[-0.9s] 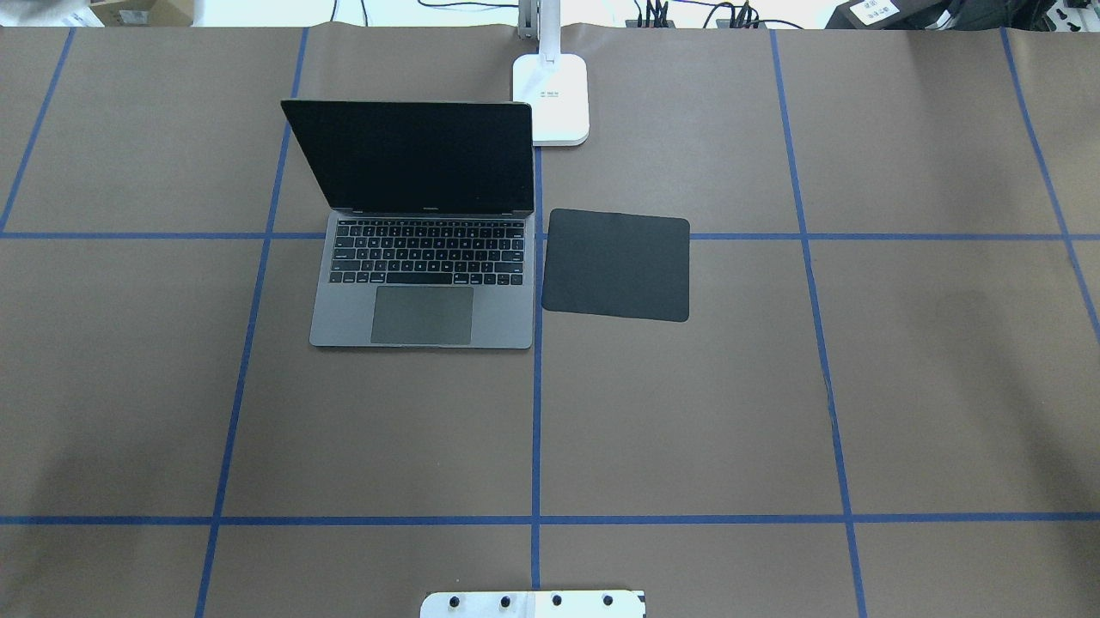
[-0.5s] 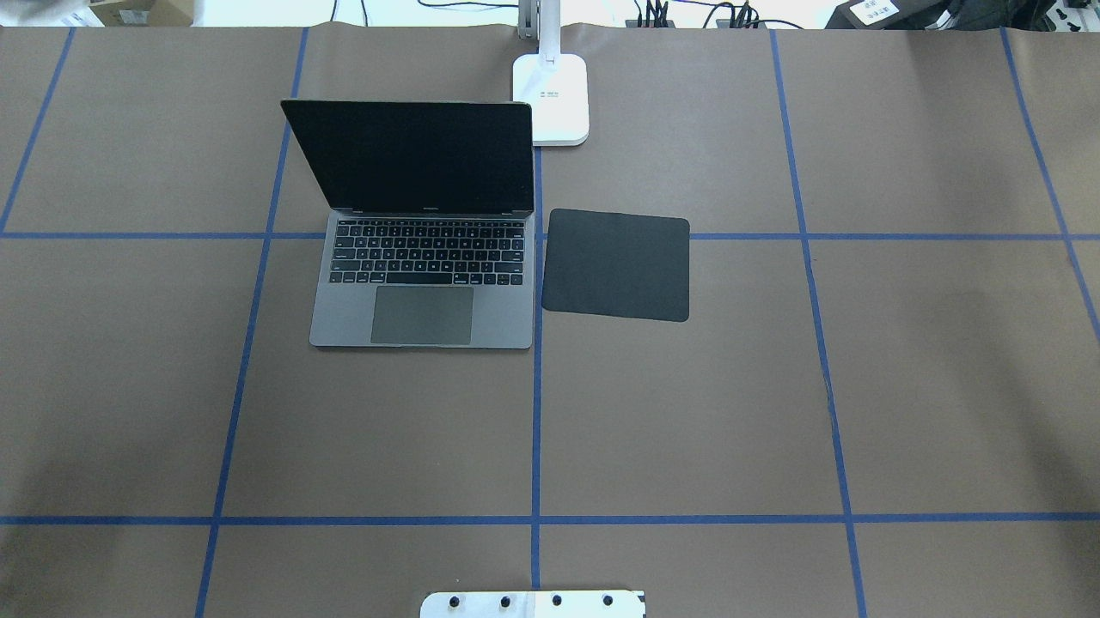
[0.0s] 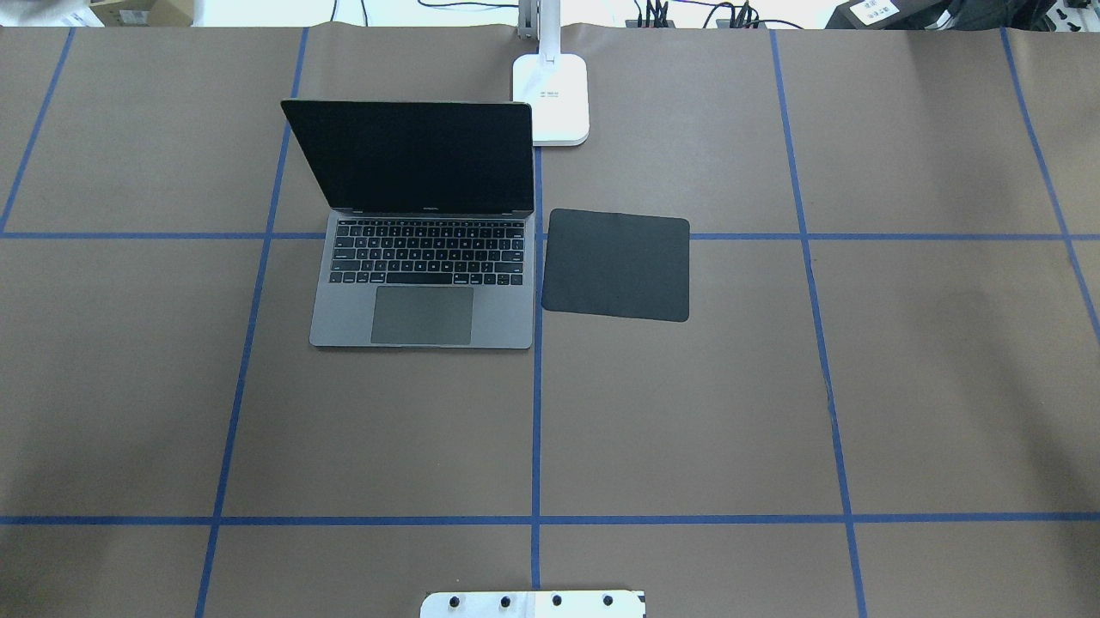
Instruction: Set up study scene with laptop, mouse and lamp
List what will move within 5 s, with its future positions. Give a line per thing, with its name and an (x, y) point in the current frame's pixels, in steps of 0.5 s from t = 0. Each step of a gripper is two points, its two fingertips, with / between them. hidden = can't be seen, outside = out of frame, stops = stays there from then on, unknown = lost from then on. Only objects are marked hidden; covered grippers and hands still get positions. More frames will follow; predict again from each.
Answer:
white computer mouse: hidden hidden hidden hidden (81, 556) (175, 493) (293, 428) (446, 352) (579, 276) (597, 260) (598, 258)
robot's left gripper: outside outside outside outside (30, 586)/(72, 591) (157, 498)/(202, 498) (307, 412)/(357, 410) (454, 332)/(503, 329) (555, 269)/(599, 267) (571, 245)/(615, 243) (567, 233)/(614, 231)

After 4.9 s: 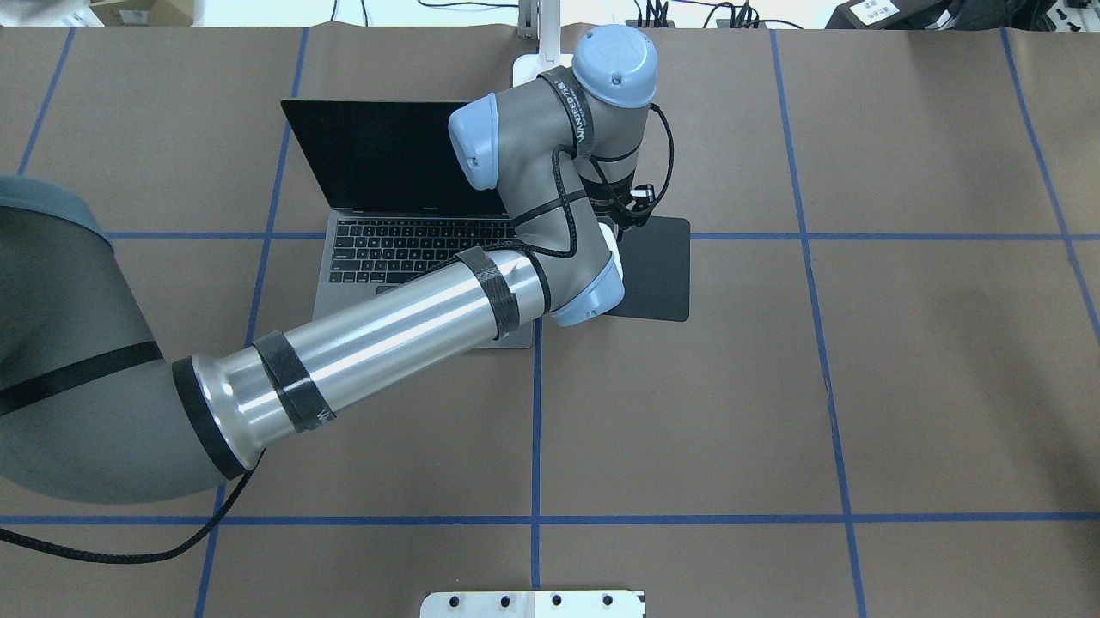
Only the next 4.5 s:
robot's left gripper: (568, 236)/(614, 234) (569, 228)/(628, 226) (530, 240)/(596, 238) (372, 245)/(441, 255) (115, 212)/(182, 236) outside outside outside stops

